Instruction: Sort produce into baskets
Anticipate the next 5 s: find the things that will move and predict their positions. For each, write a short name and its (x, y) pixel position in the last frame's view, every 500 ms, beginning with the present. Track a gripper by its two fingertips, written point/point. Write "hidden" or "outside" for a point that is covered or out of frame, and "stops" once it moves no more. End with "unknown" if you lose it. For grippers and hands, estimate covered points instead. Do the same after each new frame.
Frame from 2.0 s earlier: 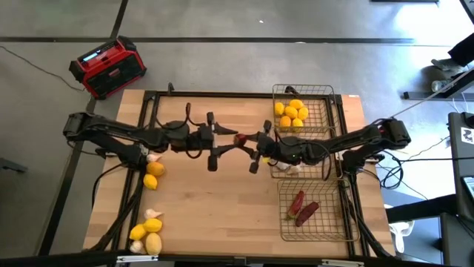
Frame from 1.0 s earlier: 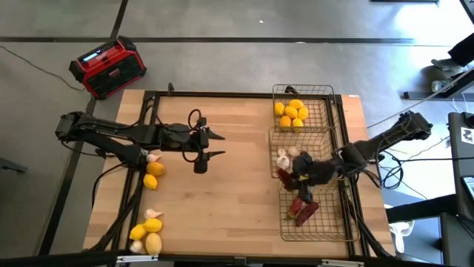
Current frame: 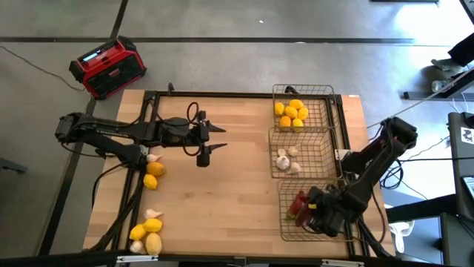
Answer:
robot's left gripper: (226, 132)/(227, 144) (226, 132)/(227, 144) (226, 132)/(227, 144) (226, 132)/(227, 144) (222, 137)/(223, 148) (199, 151)/(201, 161) (184, 154)/(187, 164) (169, 157)/(173, 171) (159, 161)/(162, 175) (157, 163)/(158, 176) (156, 164)/(156, 175)
robot's right gripper: (311, 213)/(314, 208) (310, 210)/(313, 205) (311, 211)/(317, 202) (298, 200)/(303, 189) (281, 159)/(287, 147) (276, 136)/(282, 124) (274, 135)/(280, 123) stops

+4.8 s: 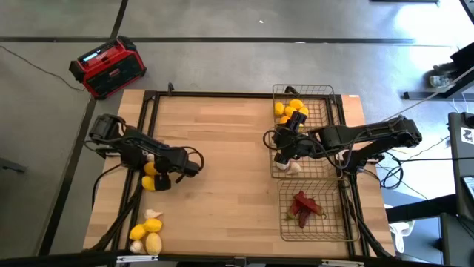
orange citrus fruit: (153, 168) hidden hidden hidden (214, 148) (224, 146) (226, 146) (235, 138) (256, 119) (280, 94) (286, 95)
robot's left gripper: (156, 164)/(156, 175) (160, 164)/(159, 172) (175, 156)/(176, 165) (199, 147)/(201, 156) (214, 142)/(214, 153) (226, 141)/(226, 152) (228, 139)/(229, 151) (221, 139)/(223, 155) (221, 143)/(223, 158) stops
robot's right gripper: (273, 137)/(278, 125) (273, 137)/(278, 125) (270, 139)/(275, 127) (258, 150)/(261, 137) (236, 153)/(239, 135) (226, 155)/(229, 140) (227, 153)/(229, 142) (232, 150)/(234, 138) (258, 123)/(263, 112) (283, 99)/(290, 92) (293, 94)/(302, 89)

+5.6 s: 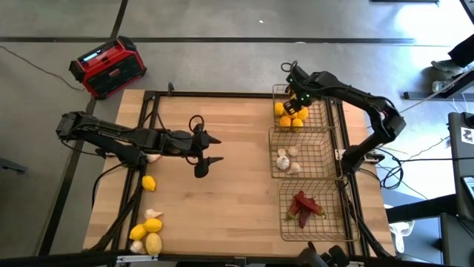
orange citrus fruit: (293, 96) (295, 106) (300, 113) (301, 114) (301, 114) hidden hidden hidden hidden hidden hidden
robot's left gripper: (222, 143)/(223, 158) (221, 144)/(223, 159) (221, 144)/(223, 159) (221, 144)/(223, 159) (223, 143)/(225, 157) (220, 143)/(221, 159) (189, 151)/(190, 166) (173, 163)/(173, 178) (161, 168)/(159, 182) (155, 174)/(152, 188) (151, 177)/(147, 191)
robot's right gripper: (295, 107)/(303, 103) (295, 113)/(302, 110) (294, 116)/(302, 113) (294, 117)/(304, 111) (293, 110)/(304, 104) (262, 121)/(270, 109) (260, 126)/(267, 113) stops

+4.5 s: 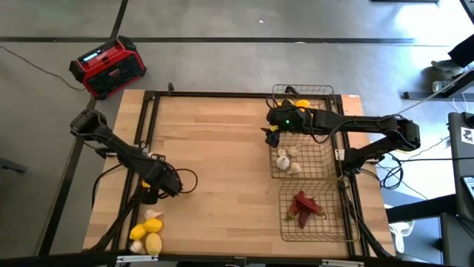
yellow lemon: (149, 183) hidden hidden hidden hidden hidden (210, 152) (221, 145) (223, 142) (229, 143) (236, 143)
robot's left gripper: (155, 174)/(152, 188) (151, 177)/(147, 191) (150, 179)/(148, 192) (154, 177)/(153, 187) (170, 165)/(170, 175) (191, 155)/(193, 166) (213, 147)/(213, 158) (223, 138)/(224, 148) (225, 139)/(224, 149) (231, 143)/(230, 152) (239, 138)/(239, 146)
robot's right gripper: (262, 128)/(268, 115) (261, 128)/(268, 115) (261, 128)/(267, 115) (261, 128)/(267, 115) (261, 128)/(267, 115) (256, 130)/(261, 117) (245, 142)/(246, 125) (240, 152)/(239, 135) (237, 154)/(236, 137) (237, 152)/(237, 131) (237, 154)/(235, 133)

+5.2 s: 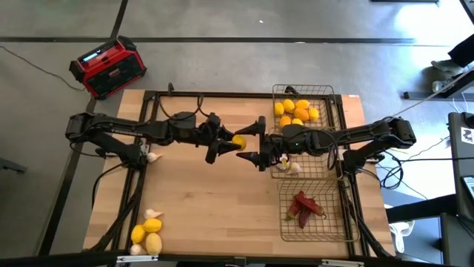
yellow lemon: (238, 142) (239, 142) (239, 142) (239, 142) (239, 143) (248, 131) (264, 110) (281, 90) (285, 95) (289, 101) (290, 107)
robot's left gripper: (241, 140)/(240, 147) (240, 137)/(240, 144) (241, 138)/(241, 144) (241, 139)/(241, 145) (241, 139)/(241, 146) (239, 137)/(239, 147) (220, 133)/(222, 145) (220, 134)/(222, 147) (220, 135)/(222, 148) stops
robot's right gripper: (237, 154)/(235, 133) (237, 153)/(236, 133) (236, 153)/(234, 133) (235, 152)/(233, 132) (235, 149)/(234, 135) (235, 148)/(234, 133) (246, 122)/(252, 108) (275, 93)/(286, 82) (289, 98)/(301, 90) (289, 110)/(300, 105) (287, 118)/(298, 112)

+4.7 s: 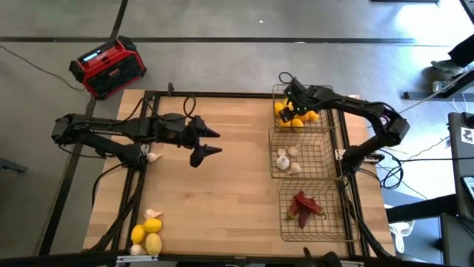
robot's left gripper: (220, 137)/(222, 150) (220, 138)/(221, 152) (220, 138)/(221, 152) (220, 138)/(221, 152) (219, 138)/(220, 153) (199, 142)/(203, 155) (177, 142)/(183, 154) (166, 145)/(172, 158) (160, 146)/(165, 159) (157, 152)/(160, 162) (159, 156)/(160, 159)
robot's right gripper: (288, 114)/(299, 108) (287, 118)/(298, 112) (287, 118)/(300, 111) (288, 117)/(301, 108) (280, 111)/(293, 99) (277, 138)/(285, 122) stops

